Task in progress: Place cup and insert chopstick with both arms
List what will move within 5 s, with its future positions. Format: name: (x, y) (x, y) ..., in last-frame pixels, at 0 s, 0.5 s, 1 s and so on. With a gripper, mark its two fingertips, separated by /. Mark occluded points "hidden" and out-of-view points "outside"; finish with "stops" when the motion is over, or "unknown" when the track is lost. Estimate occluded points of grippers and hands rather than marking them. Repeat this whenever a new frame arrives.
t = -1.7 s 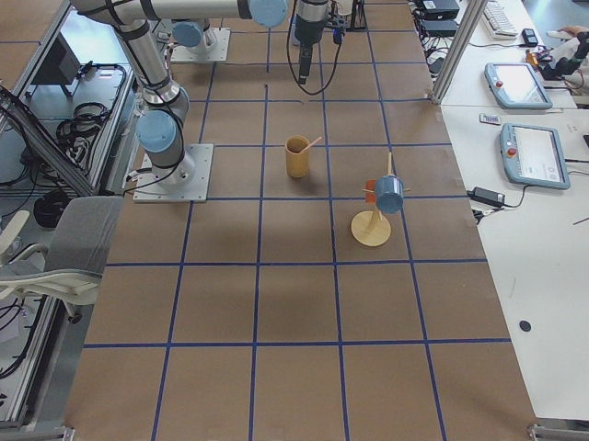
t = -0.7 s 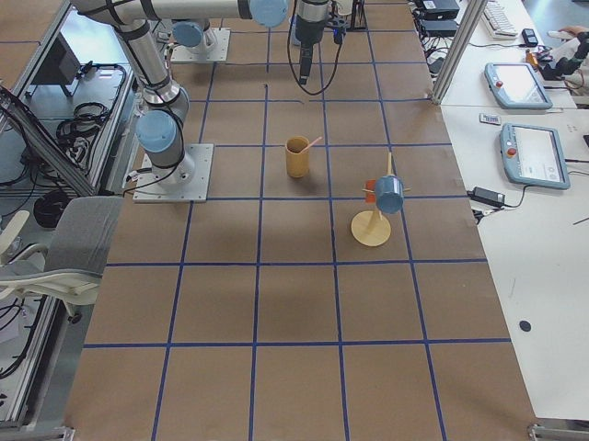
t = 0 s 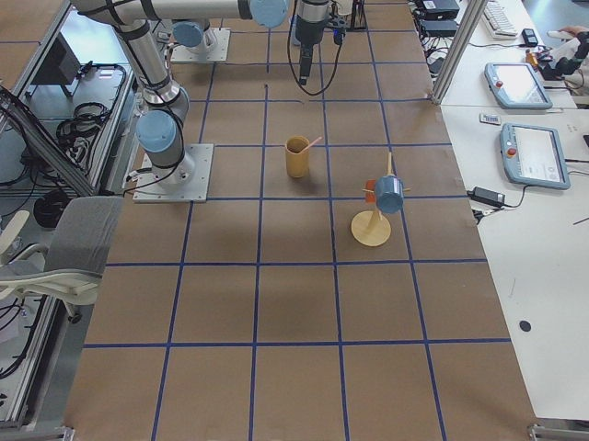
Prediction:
light blue cup: (300, 33) (300, 33) (300, 33) (300, 33) (300, 33) (300, 33) hidden hidden (306, 25) (320, 46) (335, 67)
left gripper: (303, 85)/(303, 81) (302, 85)/(302, 81) (302, 85)/(302, 81) (301, 83)/(301, 79) (302, 84)/(302, 80) (304, 87)/(304, 83) (311, 104)/(311, 100) (316, 124)/(316, 119) (316, 145)/(316, 138) stops
right gripper: outside outside outside outside outside outside outside outside (307, 28)/(307, 22) (322, 48)/(322, 42) (336, 69)/(336, 62)

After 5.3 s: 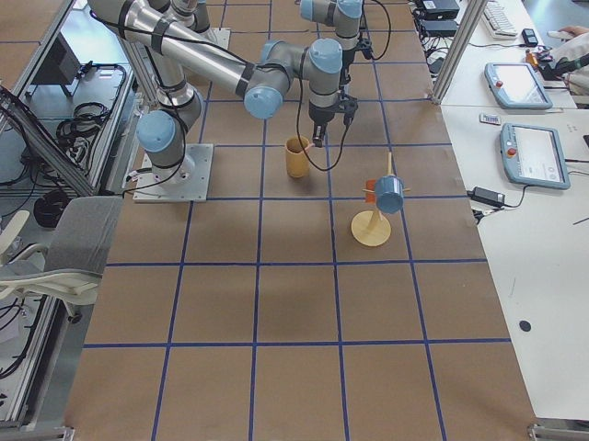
pink chopstick: (306, 149) (305, 150) (304, 151) (306, 142) (308, 134) (313, 122) (336, 89) (345, 72) (348, 60) (352, 48) (350, 52)
left gripper: (318, 147)/(318, 142) (317, 146)/(317, 142) (317, 144)/(317, 141) (321, 133)/(321, 130) (325, 122)/(325, 119) (331, 106)/(331, 103) (351, 64)/(351, 62) (357, 46)/(357, 43) (358, 36)/(358, 34) (360, 27)/(360, 24) (358, 31)/(358, 28)

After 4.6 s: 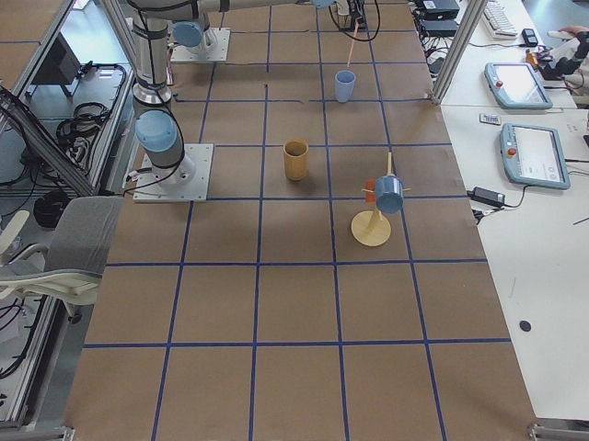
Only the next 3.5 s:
pink chopstick: (352, 47) (349, 53) (348, 62) (352, 77) stops
left gripper: (360, 26)/(360, 23) (357, 32)/(357, 29) (355, 38)/(355, 35) (354, 43)/(354, 37) (346, 55)/(346, 50) (335, 68)/(335, 63) (320, 76)/(319, 70) (311, 80)/(310, 74)

